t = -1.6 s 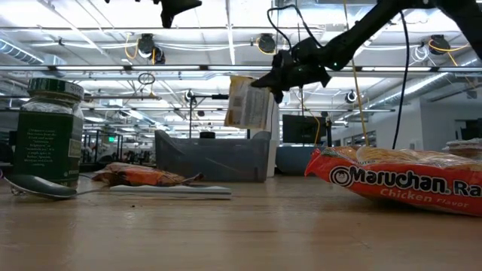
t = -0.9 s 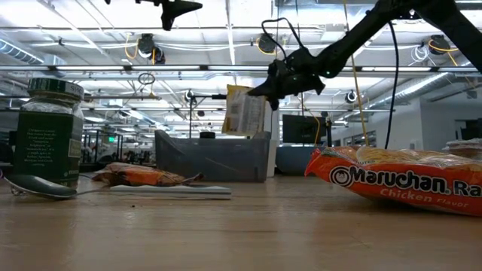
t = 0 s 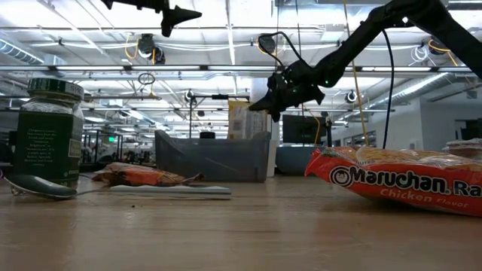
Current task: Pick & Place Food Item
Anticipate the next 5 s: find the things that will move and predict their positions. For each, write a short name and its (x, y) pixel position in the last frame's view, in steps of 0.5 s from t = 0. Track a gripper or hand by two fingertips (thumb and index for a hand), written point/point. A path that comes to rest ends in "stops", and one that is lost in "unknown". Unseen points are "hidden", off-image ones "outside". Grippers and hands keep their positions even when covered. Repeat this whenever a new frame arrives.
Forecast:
yellow food box: (247, 126) (246, 135) (245, 141) (245, 145) (245, 148) stops
human hand: outside outside (463, 18)/(421, 3) (457, 29)/(416, 8) (451, 34)/(407, 15) (447, 33)/(394, 18) outside outside outside outside outside
robot's left gripper: (202, 14)/outside (201, 15)/outside (199, 18)/outside (205, 29)/(207, 10) (208, 28)/(209, 8) (208, 28)/(209, 9) (207, 28)/(208, 9) (191, 29)/(192, 9) (148, 17)/outside (99, 32)/(102, 12) (71, 75)/(74, 58)
robot's right gripper: (250, 107)/(250, 107) (249, 115)/(249, 115) (248, 121)/(248, 121) (248, 126)/(248, 126) (249, 128)/(249, 128) (248, 128)/(249, 130) (245, 113)/(246, 115) (249, 62)/(250, 67) (260, 5)/(260, 21) outside/(219, 5) outside

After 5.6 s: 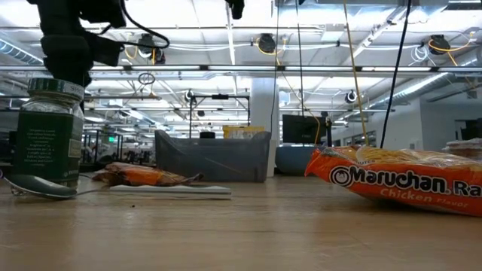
iridescent metal spoon: (87, 177) (87, 177) (87, 177) (87, 177) (87, 177) (87, 177) (88, 176) (93, 166) (132, 107) (184, 36) (211, 31)
robot's left gripper: (80, 116)/(79, 111) (80, 138)/(70, 133) (70, 160)/(60, 156) (91, 162)/(84, 160) (80, 174)/(70, 175) (79, 180)/(72, 181) (74, 181)/(73, 181) (69, 166)/(68, 166) (109, 107)/(109, 107) (192, 32)/(192, 31) (237, 19)/(237, 18)
robot's right gripper: outside outside outside outside outside outside outside outside outside outside (242, 6)/(251, 25)

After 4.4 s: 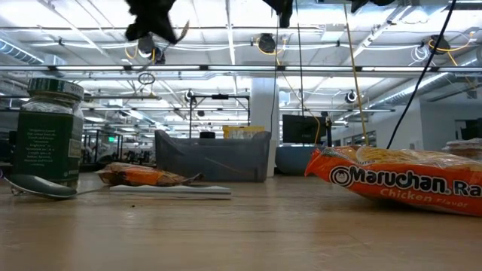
iridescent metal spoon: (178, 37) (206, 32) (233, 27) (249, 24) (249, 23) (248, 21) (258, 12) (270, 2) (255, 9) (215, 11) (211, 42)
robot's left gripper: (177, 43)/(178, 42) (229, 22)/(229, 21) (246, 12)/(246, 12) (247, 10)/(247, 10) (247, 10)/(247, 9) (249, 3)/outside (244, 3)/outside outside outside outside outside
robot's right gripper: outside outside/(247, 19) (240, 18)/(249, 36) (242, 23)/(247, 33) (244, 27)/(244, 28) (244, 24)/(244, 24) (243, 12)/(243, 12) outside (246, 6)/(246, 6) (211, 11)/(211, 11) (214, 44)/(214, 44)

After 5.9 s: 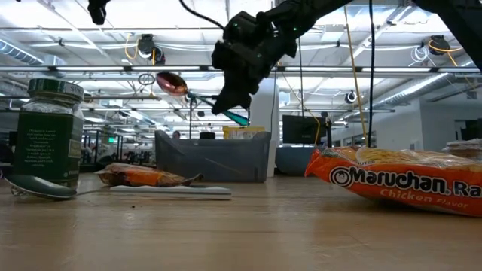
iridescent metal spoon: (202, 99) (200, 122) (199, 141) (198, 141) hidden hidden hidden hidden hidden hidden hidden
robot's left gripper: outside outside outside outside outside (147, 0)/outside outside outside outside outside outside
robot's right gripper: (215, 112)/(215, 112) (220, 144)/(220, 144) (228, 152)/(228, 152) (226, 152)/(226, 152) (224, 151)/(224, 152) (216, 146)/(216, 149) (204, 120)/(207, 124) (184, 46)/(190, 61) (177, 17)/(184, 38) outside/(194, 18) outside

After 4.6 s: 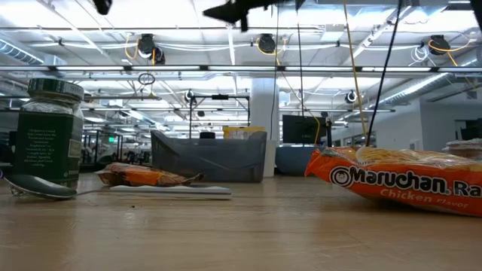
robot's left gripper: outside outside (116, 14)/outside (133, 24)/(133, 0) (140, 28)/(139, 4) (140, 26)/(140, 2) (144, 12)/outside (125, 12)/outside (81, 25)/outside (76, 41)/(72, 11) (88, 24)/outside
robot's right gripper: outside/(205, 12) outside (270, 13)/(276, 33) (269, 19)/(276, 38) (269, 20)/(276, 39) (269, 20)/(276, 39) (269, 20)/(276, 39) (268, 23)/(274, 43) (267, 30)/(274, 50) (267, 39)/(275, 58) (267, 45)/(275, 63)

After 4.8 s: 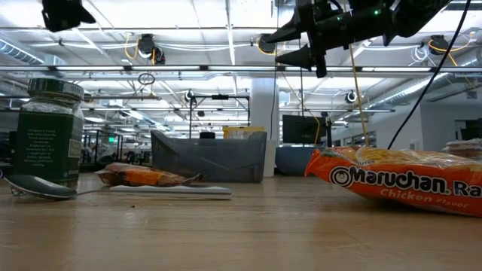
robot's left gripper: (95, 23)/outside (90, 27)/outside (51, 26)/outside (7, 48)/(14, 27) outside outside outside outside (11, 112)/(4, 91) (50, 129)/(45, 118) (61, 155)/(54, 147)
robot's right gripper: (267, 43)/(275, 61) (265, 37)/(270, 58) (269, 24)/(268, 51) (265, 33)/(269, 57) (266, 32)/(274, 55) (266, 30)/(273, 55) (267, 34)/(276, 58) (267, 34)/(276, 58) (267, 31)/(276, 56) (268, 36)/(277, 60) (268, 37)/(278, 62)

